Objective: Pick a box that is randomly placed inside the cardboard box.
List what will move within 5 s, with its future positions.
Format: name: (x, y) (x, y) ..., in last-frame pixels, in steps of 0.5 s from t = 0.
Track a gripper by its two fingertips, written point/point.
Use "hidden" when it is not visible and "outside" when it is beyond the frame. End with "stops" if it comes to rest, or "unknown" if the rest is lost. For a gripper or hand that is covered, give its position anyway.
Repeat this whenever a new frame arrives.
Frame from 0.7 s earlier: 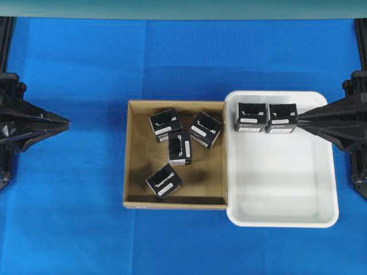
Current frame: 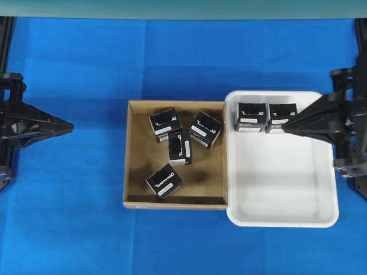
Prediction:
small black box with white label: (165, 181) (165, 181) (165, 181) (165, 181) (165, 181) (165, 181) (165, 181) (165, 181) (165, 181) (162, 179) (167, 148)
robot's left gripper: (61, 120)/(61, 120) (60, 119)/(60, 119) (59, 119)/(59, 119) (59, 124)/(59, 124) (55, 122)/(55, 122) stops
robot's right gripper: (287, 131)/(287, 131) (249, 132)/(249, 132) (208, 141)/(208, 141) (182, 152)/(182, 152) (176, 156)/(176, 156) (167, 162)/(167, 162) (173, 189)/(154, 163) (177, 196)/(151, 165) (179, 195)/(155, 167) (170, 189)/(156, 172) (170, 159)/(159, 136)

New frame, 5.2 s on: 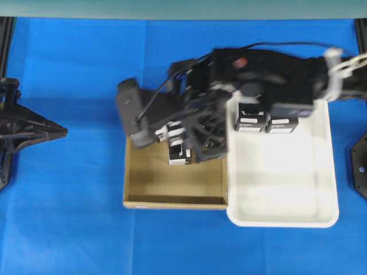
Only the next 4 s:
small black box with white label: (171, 130) (233, 127) (258, 137) (253, 145) (251, 148) stops
robot's right gripper: (185, 142)/(176, 117) (240, 140)/(235, 114) (262, 148)/(259, 125) (256, 156)/(254, 134) (253, 160)/(251, 138) (248, 166)/(248, 131) (251, 148)/(253, 107) (286, 145)/(287, 100) (321, 143)/(320, 96)

